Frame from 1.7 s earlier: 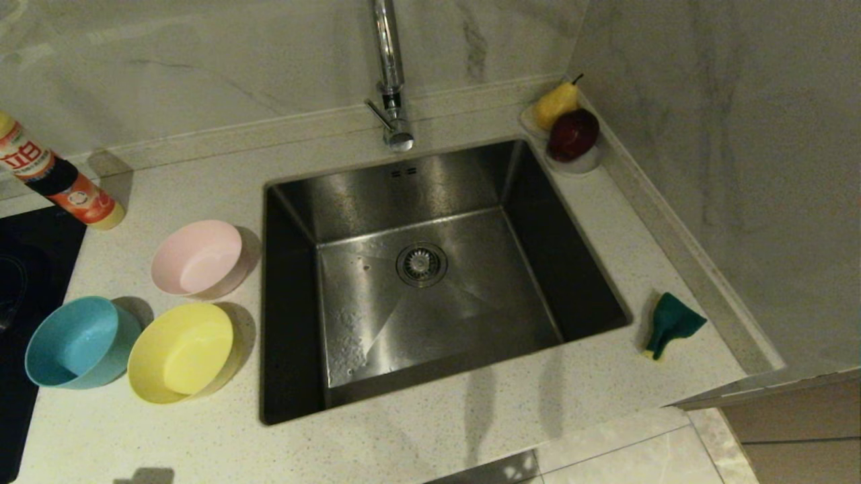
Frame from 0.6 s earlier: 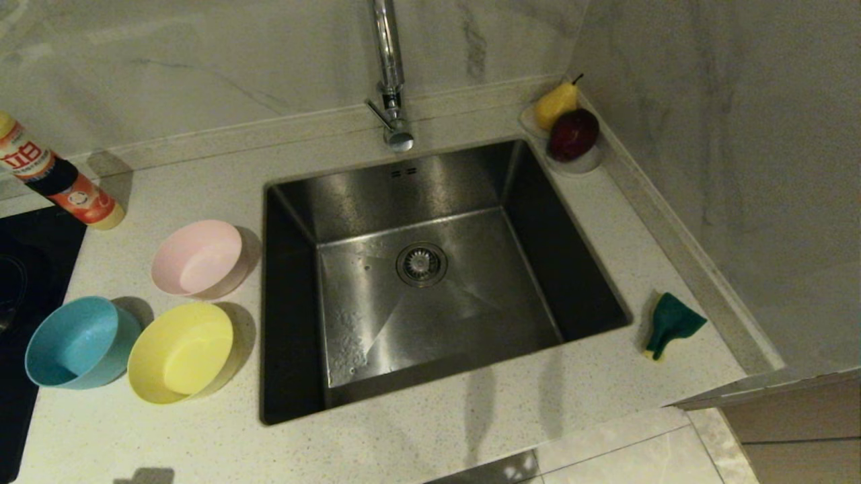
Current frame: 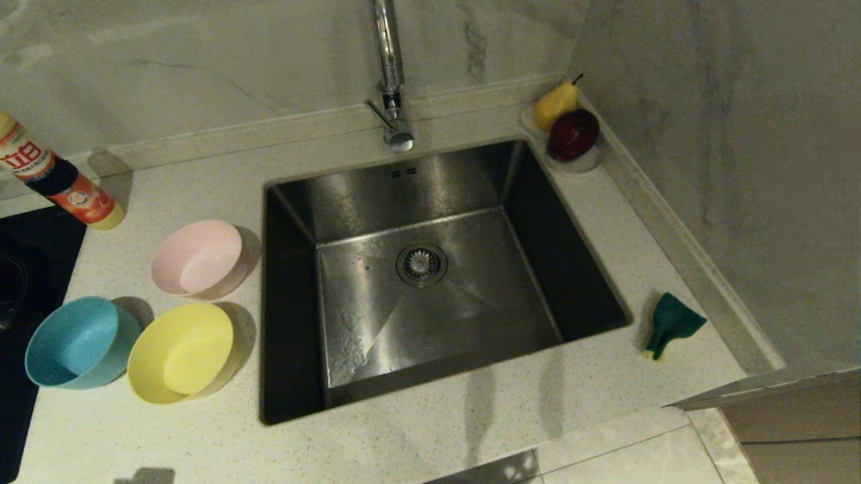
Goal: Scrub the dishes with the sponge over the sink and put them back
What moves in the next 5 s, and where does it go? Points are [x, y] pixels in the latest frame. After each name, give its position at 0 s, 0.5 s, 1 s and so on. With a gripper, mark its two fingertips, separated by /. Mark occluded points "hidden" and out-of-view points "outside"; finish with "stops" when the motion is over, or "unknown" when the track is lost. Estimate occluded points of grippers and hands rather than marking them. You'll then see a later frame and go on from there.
robot's left gripper: outside outside outside outside [37, 163]/[38, 162] [78, 170]/[97, 164] [43, 182]/[107, 160] [23, 189]/[100, 161] [32, 180]/[109, 150] [24, 184]/[103, 153] [14, 173]/[94, 144]

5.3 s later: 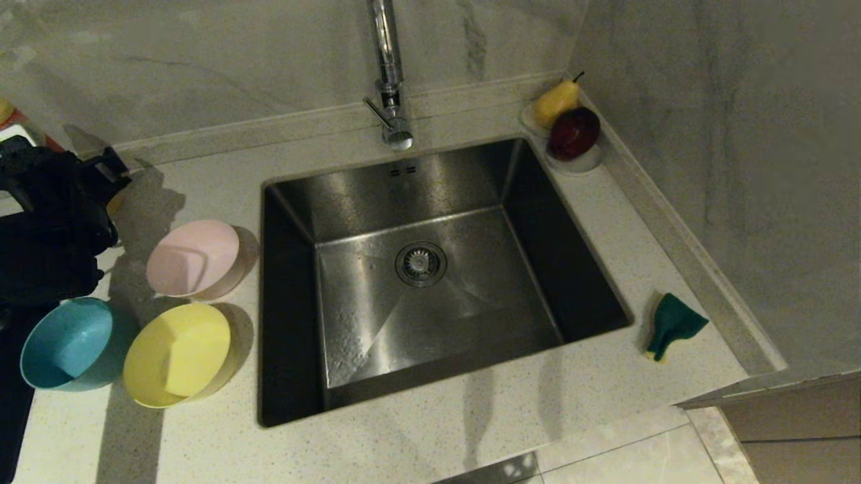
dish soap bottle: [52, 160] [55, 160] [58, 153] [43, 137] [15, 118] [0, 108] hidden hidden hidden hidden hidden
robot's left gripper: [20, 167]/[98, 139] [25, 161]/[101, 134] [37, 158]/[92, 138] [40, 151]/[78, 138] outside/[19, 94] outside outside outside outside outside outside

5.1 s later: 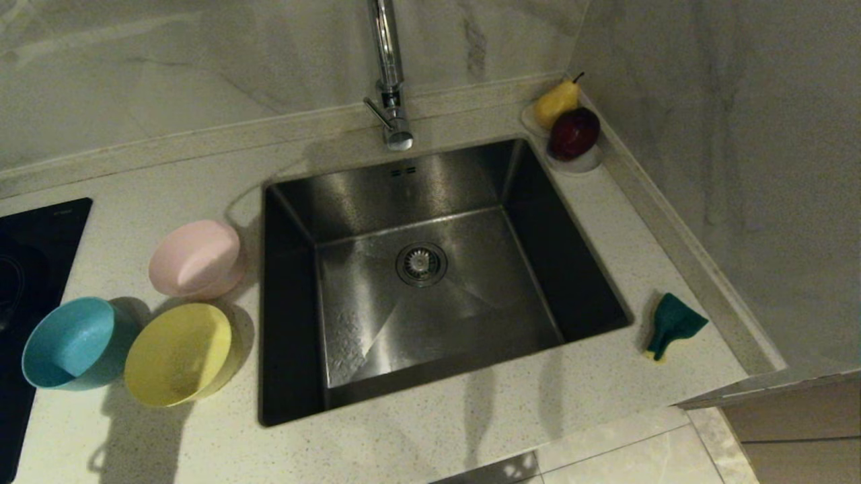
dish soap bottle: hidden hidden [410, 0] hidden [713, 74] [684, 216] [660, 250] [635, 279] [614, 304] stops
robot's left gripper: outside outside outside outside/[617, 26] [619, 107]/[646, 159] [611, 201]/[624, 246] [581, 250]/[585, 290] [567, 261]/[566, 299] [569, 264]/[561, 300] stops

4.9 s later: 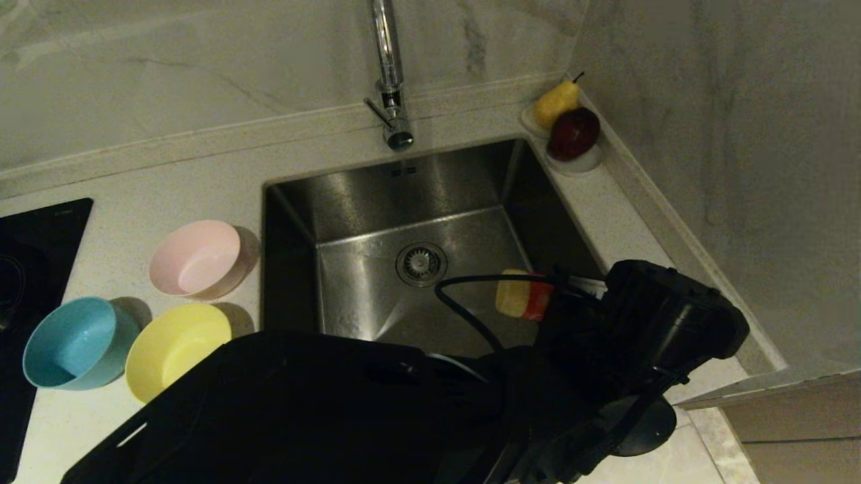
dish soap bottle: [618, 304] [619, 308] [616, 310] [618, 307] [623, 304] [623, 305] [623, 307] [624, 306] [645, 270] [666, 234] [681, 208]
robot's left gripper: [569, 268]/[556, 302] [572, 269]/[557, 303] [563, 269]/[550, 302] [565, 266]/[552, 299] [570, 264]/[556, 298] [570, 269]/[556, 303] [569, 270]/[555, 304] [569, 267]/[556, 301] [570, 269]/[556, 303] [581, 235]/[576, 272] [609, 158]/[628, 199]

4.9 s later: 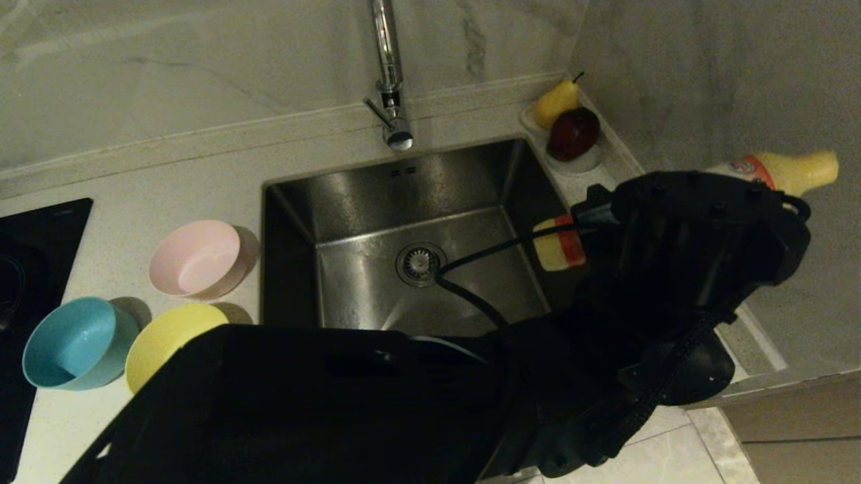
dish soap bottle: [681, 208] hidden hidden hidden hidden hidden hidden hidden [13, 164] [38, 167] [50, 168]
robot's left gripper: [611, 189]/[622, 228] [578, 40]/[623, 82] outside outside outside outside outside outside outside/[6, 139] outside/[41, 162] [19, 173]/[59, 153]

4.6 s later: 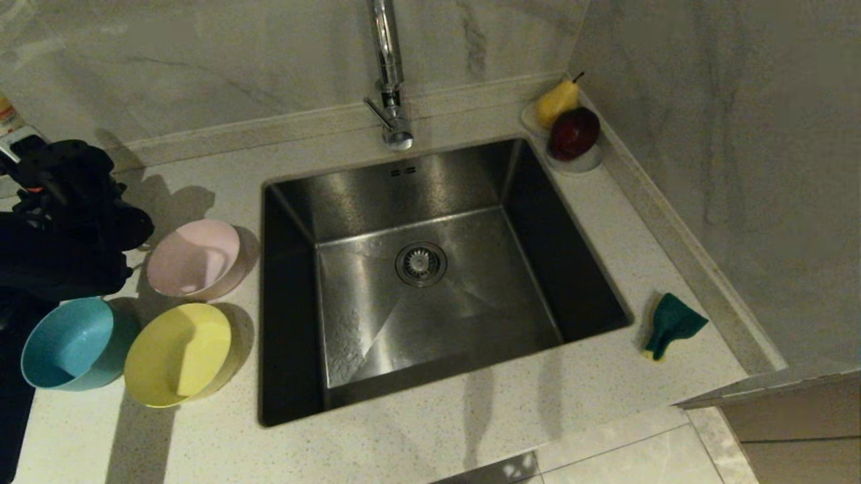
dish soap bottle: [43, 168] [52, 168] [60, 167] [69, 167] stops
pink bowl: [199, 259] [199, 259] [199, 259] [199, 260] [197, 269] [195, 278] stops
yellow bowl: [183, 354] [183, 354] [183, 354] [183, 354] [182, 367] [180, 380] stops
robot's left gripper: [4, 181]/[47, 162] [22, 170]/[61, 151] [24, 169]/[61, 148] [40, 180]/[75, 159] [50, 190]/[93, 165] [30, 184]/[91, 149] outside/[58, 113] outside outside outside outside

